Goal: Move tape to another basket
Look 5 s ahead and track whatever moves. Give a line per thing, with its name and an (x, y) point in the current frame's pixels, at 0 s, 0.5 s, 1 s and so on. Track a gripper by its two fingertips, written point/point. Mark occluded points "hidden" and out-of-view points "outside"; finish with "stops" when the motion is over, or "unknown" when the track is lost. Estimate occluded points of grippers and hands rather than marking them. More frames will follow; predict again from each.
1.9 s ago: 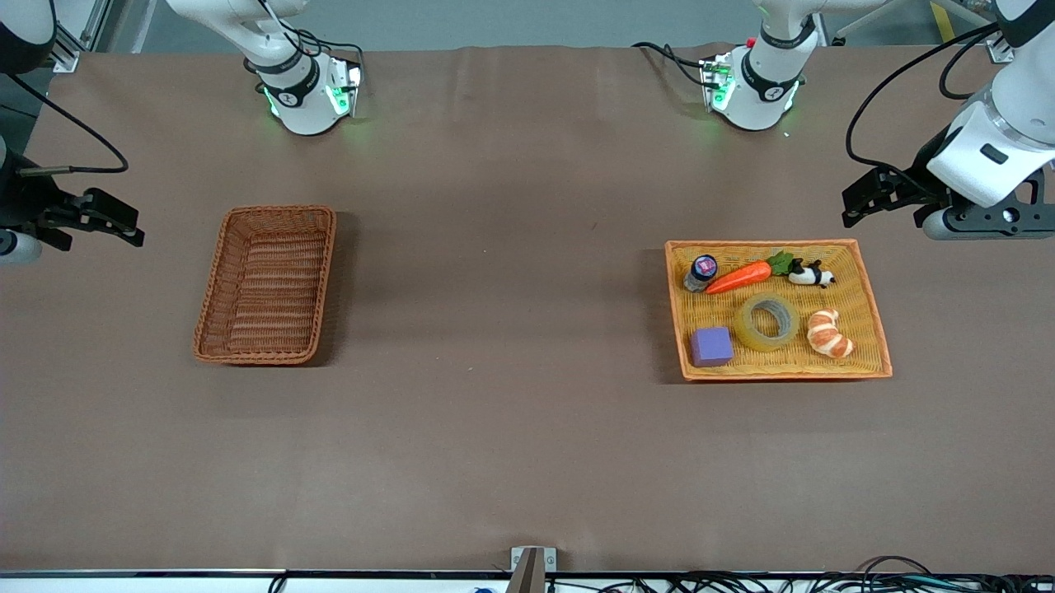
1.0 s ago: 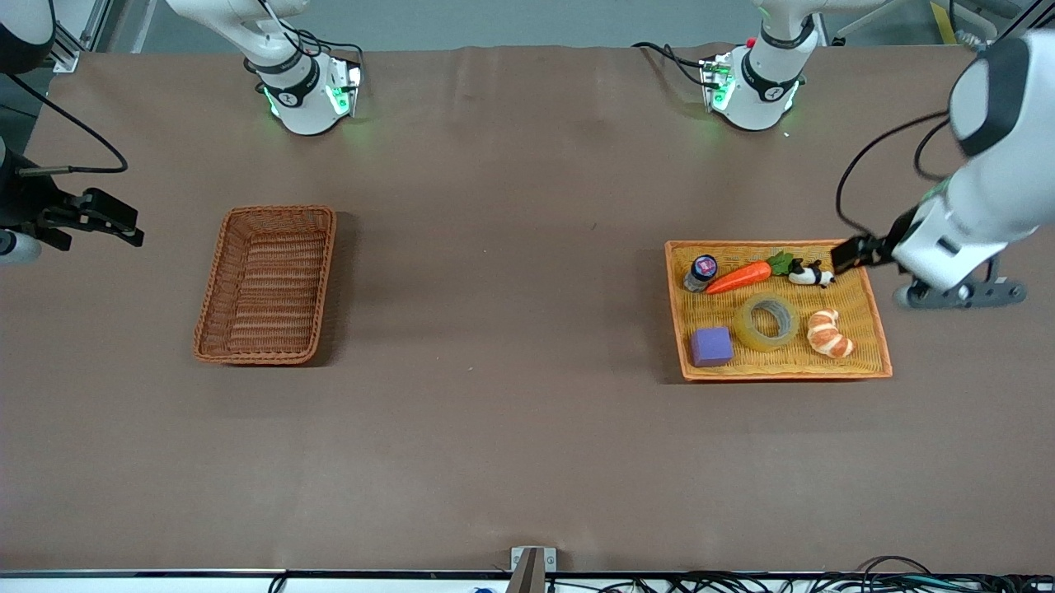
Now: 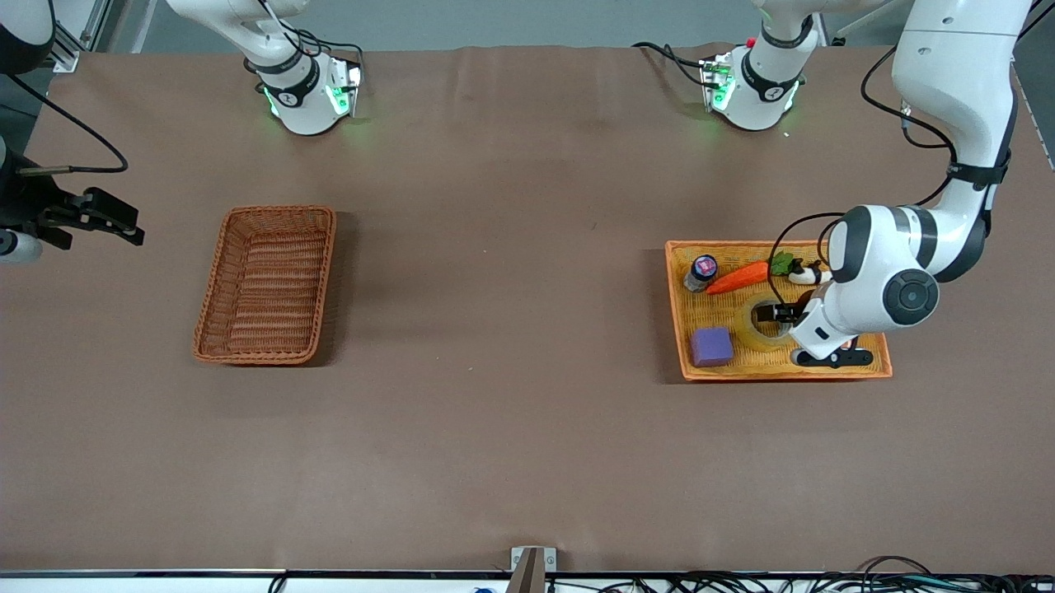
yellow tape roll: (765, 321) (765, 321) (765, 321) (706, 318) (644, 314) (582, 310) (545, 299) (510, 287) (481, 277) stops
robot's left gripper: (763, 316)/(807, 314) (761, 323)/(800, 322) (772, 323)/(795, 322) (790, 318)/(800, 318) (766, 312)/(778, 311) (607, 304)/(617, 302) (526, 300)/(536, 298) (497, 275)/(507, 274) (496, 265)/(528, 261) (566, 277)/(616, 266) (682, 263)/(740, 253)
robot's right gripper: (72, 243)/(139, 239) (69, 242)/(136, 239) (69, 243)/(135, 239) (68, 243)/(135, 239) (68, 243)/(134, 239) (70, 243)/(136, 240) (71, 243)/(137, 240) (71, 243)/(137, 240) (109, 247)/(174, 241) (307, 267)/(361, 261) (426, 267)/(471, 265)

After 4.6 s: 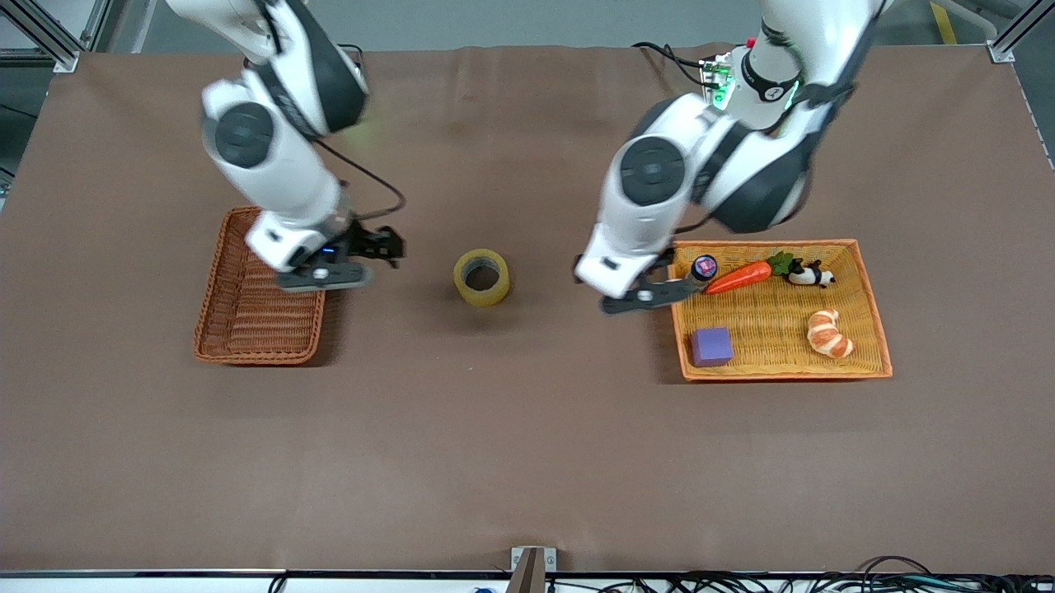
yellow tape roll: (481, 277) (481, 277) (481, 277) (481, 277) (433, 293) (333, 298) (309, 293) (285, 288) (277, 287) stops
robot's left gripper: (590, 279)/(642, 269) (704, 263)/(762, 253) (790, 252)/(850, 243) (840, 252)/(905, 246) (838, 253)/(903, 248) (856, 239)/(923, 238) (854, 221)/(920, 223) (849, 226)/(913, 229) (848, 231)/(911, 233) stops
robot's right gripper: (338, 268)/(390, 263) (436, 266)/(480, 265) (437, 276)/(479, 276) (454, 278)/(471, 280) (423, 295)/(434, 296) (254, 298)/(267, 297) (231, 285)/(242, 284) (241, 286)/(261, 285) (186, 296)/(236, 295) (77, 257)/(141, 258) (30, 233)/(100, 236)

